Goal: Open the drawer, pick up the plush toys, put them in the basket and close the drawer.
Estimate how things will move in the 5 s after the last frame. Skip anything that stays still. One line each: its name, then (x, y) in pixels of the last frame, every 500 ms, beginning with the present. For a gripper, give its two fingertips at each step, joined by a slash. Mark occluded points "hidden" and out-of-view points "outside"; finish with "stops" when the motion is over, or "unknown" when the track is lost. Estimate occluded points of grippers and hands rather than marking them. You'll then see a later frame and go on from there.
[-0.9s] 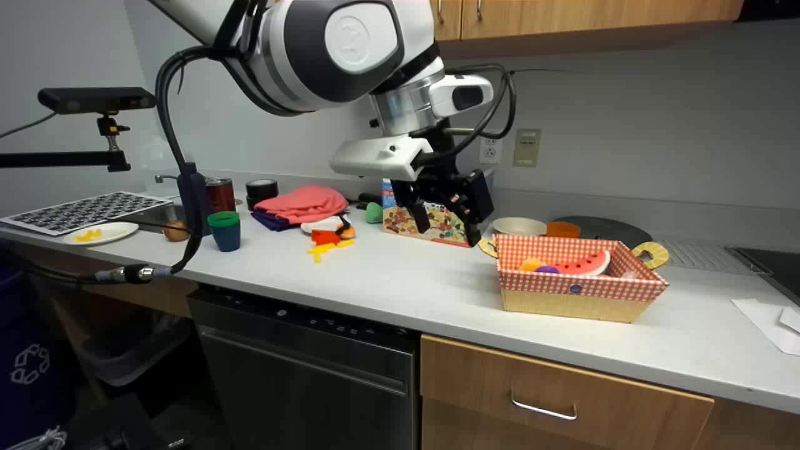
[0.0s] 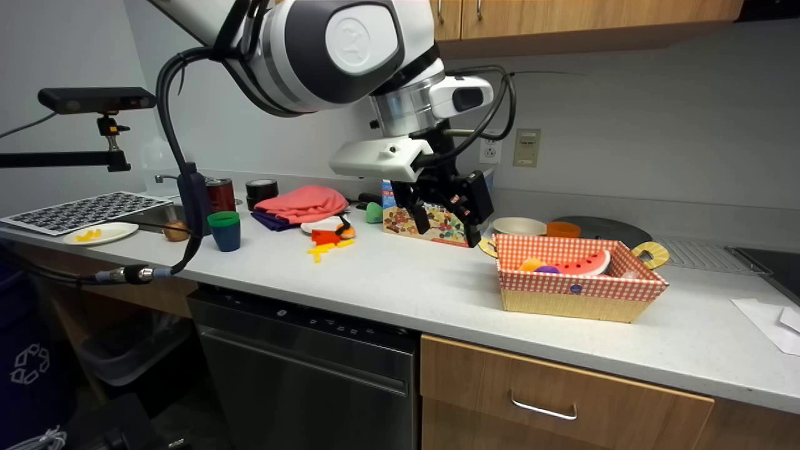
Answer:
gripper: (475, 242)/(428, 231) (475, 242)/(428, 231) (531, 295)/(478, 272) (571, 416)/(518, 370) (565, 423)/(517, 375) outside/(537, 404) outside/(546, 417) outside/(552, 436) outside/(553, 415) outside/(552, 416) outside/(565, 437)

